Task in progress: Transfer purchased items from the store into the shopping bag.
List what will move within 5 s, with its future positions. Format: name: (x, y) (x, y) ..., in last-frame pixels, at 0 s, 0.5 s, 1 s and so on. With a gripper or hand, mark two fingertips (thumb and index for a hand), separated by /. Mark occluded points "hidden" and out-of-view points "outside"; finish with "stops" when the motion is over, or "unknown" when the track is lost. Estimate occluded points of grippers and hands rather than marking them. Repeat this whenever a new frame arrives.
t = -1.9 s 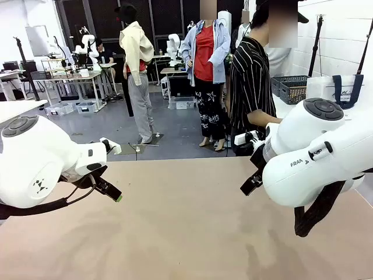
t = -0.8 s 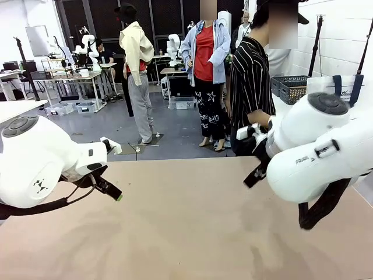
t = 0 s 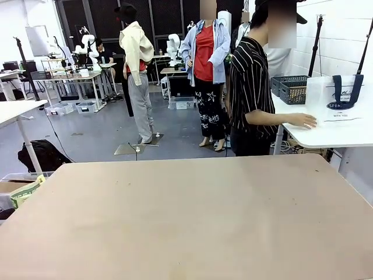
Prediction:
white shopping bag with navy handles: (341, 100) (342, 100) (335, 93) (312, 82) (278, 82) (237, 92) (203, 105) (175, 127) (171, 177) stops
hand on the left: (308, 116)/(316, 119) (311, 108)/(321, 113) (304, 99)/(315, 104) (280, 92)/(290, 94) (243, 96)/(253, 98) (214, 101)/(224, 102) outside outside (173, 131)/(180, 142) outside outside
hand on the right: outside outside outside outside (255, 143)/(258, 146) (247, 152)/(251, 155) (247, 158)/(251, 162) (247, 163)/(251, 167) outside outside outside

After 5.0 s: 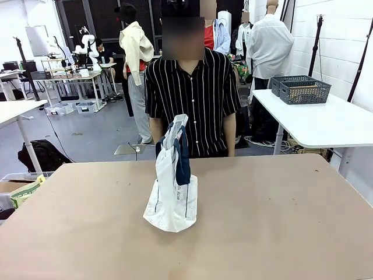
hand on the left: outside outside outside outside outside (217, 157)/(213, 164) (248, 126)/(247, 133) (278, 102)/(281, 107) (294, 95)/(298, 98) (300, 88)/(306, 91) (294, 89)/(305, 93)
hand on the right: outside outside outside (228, 157)/(234, 161) (226, 152)/(229, 155) outside outside outside outside outside outside
robot's left gripper: outside outside (47, 134)/(20, 132) (100, 121)/(80, 118) (105, 117)/(85, 115) (152, 107)/(135, 105) (168, 118)/(154, 116) (177, 120)/(163, 119) (182, 130)/(168, 128) (181, 131)/(166, 129) (178, 135)/(166, 133)
robot's right gripper: outside outside (360, 102)/(328, 108) (285, 105)/(261, 113) (281, 108)/(256, 116) (222, 120)/(197, 121) (205, 125)/(181, 124) (197, 131)/(173, 130) (192, 141)/(168, 141) (190, 148)/(167, 148) (187, 151)/(172, 152)

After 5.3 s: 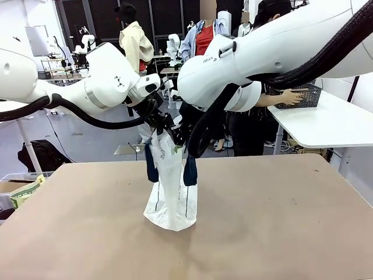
white shopping bag with navy handles: (171, 179) (166, 176) (160, 172) (155, 169) (155, 173) (156, 177) stops
dark gray plastic basket: (295, 96) (288, 96) (280, 97) (272, 98) (248, 109) (225, 121) (229, 137) (233, 153) (237, 168) (240, 176) (240, 176)
brown notebook: hidden hidden hidden hidden hidden (233, 118) (237, 137) (242, 155) (246, 171) (249, 178) (249, 178)
yellow tape measure: hidden hidden hidden hidden hidden hidden hidden hidden (224, 160) (227, 169) (227, 169)
white marker pen: hidden hidden hidden hidden hidden hidden hidden hidden (217, 161) (220, 170) (220, 170)
tan tape roll: hidden hidden hidden hidden hidden hidden hidden hidden (208, 159) (210, 167) (210, 167)
hand on the left: (291, 89)/(304, 94) (281, 90)/(292, 95) (271, 91)/(280, 96) (261, 92)/(268, 96) outside outside outside outside (206, 141)/(202, 156) (208, 146)/(203, 160) (207, 146)/(203, 160)
hand on the right: outside outside outside outside outside (244, 100)/(251, 106) (247, 109)/(255, 119) (250, 119)/(258, 132) (253, 132)/(262, 146) (256, 144)/(266, 155) (256, 144)/(267, 155)
robot's left gripper: (175, 136)/(168, 134) (166, 135)/(166, 135) (133, 134)/(133, 134) (110, 145)/(109, 145) (115, 144)/(115, 144) (128, 144)/(127, 144) stops
robot's right gripper: (183, 152)/(176, 152) (183, 153)/(183, 153) (192, 150)/(192, 150) (193, 149)/(193, 149) (187, 152)/(187, 152) (181, 158)/(181, 158) stops

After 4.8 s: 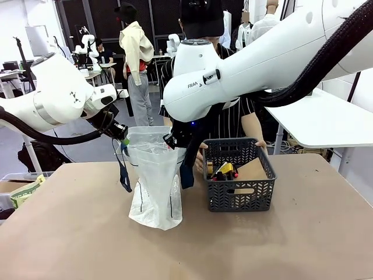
black scissors: (226, 181) (226, 181) (226, 181) (226, 181) (226, 181) (226, 181) (231, 180) (247, 157) (240, 124) hidden (149, 124)
brown notebook: (249, 178) (249, 178) (249, 178) (249, 178) (249, 178) (249, 178) (250, 177) (241, 181) stops
hand on the left: (207, 146)/(203, 160) (207, 146)/(203, 160) (207, 146)/(203, 160) (211, 145)/(206, 157) (220, 148)/(212, 154) (238, 177)/(219, 180) (241, 177)/(224, 181) (249, 149)/(244, 164) (239, 116)/(244, 128) outside (159, 117)/(143, 131)

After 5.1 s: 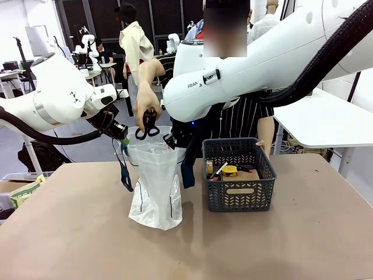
black scissors: (149, 124) (150, 143) hidden hidden hidden hidden hidden hidden hidden hidden hidden
brown notebook: (241, 181) (241, 181) (241, 181) (241, 181) (241, 181) (244, 172) (248, 159) (224, 111) (160, 96) (146, 110) (149, 140)
yellow tape measure: (230, 171) (230, 171) (230, 171) (230, 171) (230, 171) (235, 171) (243, 171) (244, 168) stops
hand on the left: (159, 117)/(143, 131) (161, 140)/(144, 152) (163, 148)/(147, 152) outside (239, 165)/(224, 180) (239, 156)/(229, 168) (239, 145)/(236, 152) outside (157, 79)/(152, 90) (146, 91)/(136, 88) (150, 121)/(141, 118)

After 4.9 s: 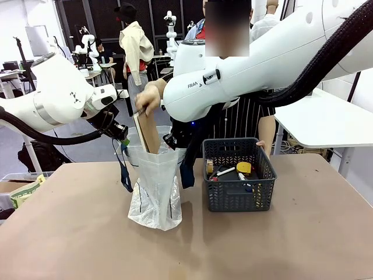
brown notebook: (148, 134) (155, 162) hidden hidden hidden hidden hidden hidden hidden hidden hidden
white marker pen: (224, 172) (224, 172) (224, 172) (221, 172) (217, 172) (214, 171) hidden hidden hidden hidden hidden
hand on the left: (147, 114)/(139, 110) (160, 146)/(151, 148) outside outside outside (220, 171)/(214, 178) outside outside outside outside (169, 121)/(163, 123)

